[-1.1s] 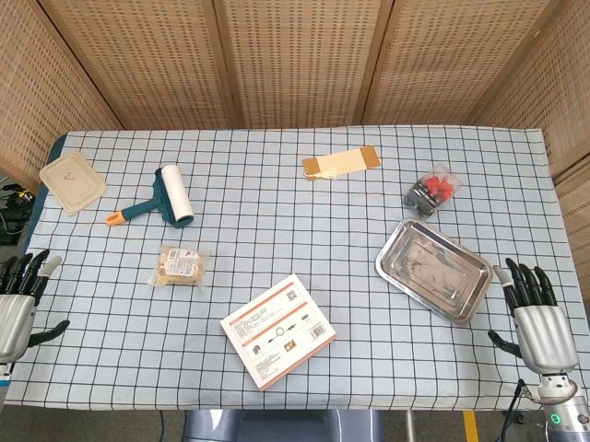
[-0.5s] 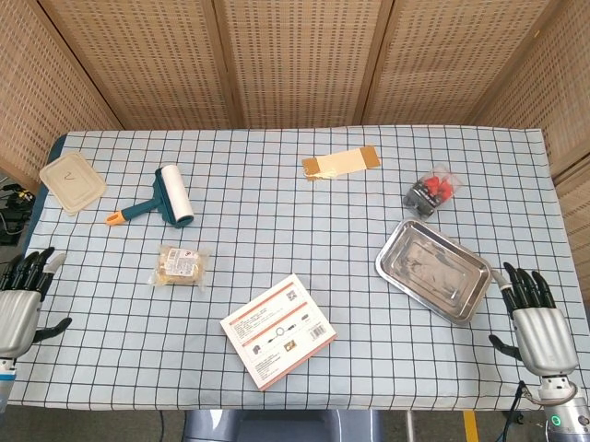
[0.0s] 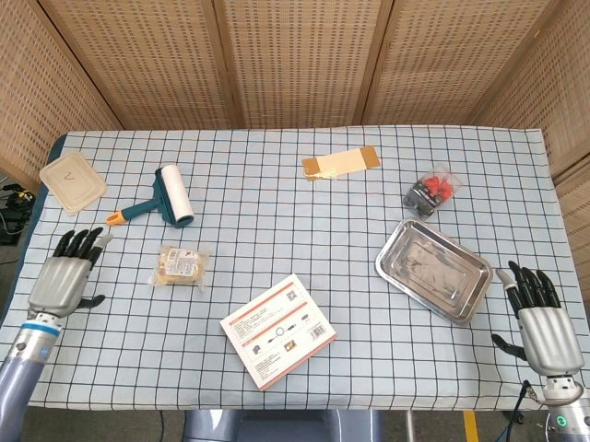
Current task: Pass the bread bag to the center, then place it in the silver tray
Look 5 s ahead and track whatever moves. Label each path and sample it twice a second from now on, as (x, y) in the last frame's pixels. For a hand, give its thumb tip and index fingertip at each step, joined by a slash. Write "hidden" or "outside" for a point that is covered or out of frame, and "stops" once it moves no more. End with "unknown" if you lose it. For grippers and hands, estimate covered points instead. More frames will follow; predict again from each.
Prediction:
bread bag: (180, 267) (180, 267) (181, 268) (218, 254) (263, 244) (300, 241) stops
left robot hand: (103, 297)/(112, 236) (153, 289)/(168, 234) (176, 286)/(189, 242) (211, 269)/(226, 231) (252, 254)/(272, 211) (283, 245)/(310, 192) (176, 247)/(188, 184) (98, 281)/(92, 216) (85, 288)/(74, 222) (86, 287)/(76, 223) (88, 288)/(79, 223)
right robot hand: (493, 336)/(498, 270) (493, 335)/(499, 269) (495, 333)/(502, 268) (504, 329)/(515, 263) (516, 326)/(532, 260) (527, 325)/(547, 260) (518, 328)/(532, 262) (456, 301)/(464, 238) (368, 277)/(368, 216) (321, 270)/(307, 214) (310, 268)/(296, 218)

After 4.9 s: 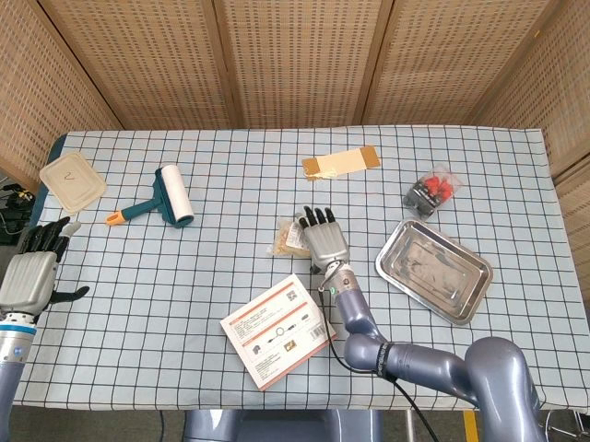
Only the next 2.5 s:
bread bag: (298, 240) (294, 246) (331, 226) (410, 233) (432, 252) (442, 268)
right robot hand: (312, 269)/(297, 215) (301, 263)/(292, 227) (341, 245)/(335, 206) (418, 255)/(419, 216) (441, 272)/(447, 230) (455, 281)/(465, 226)

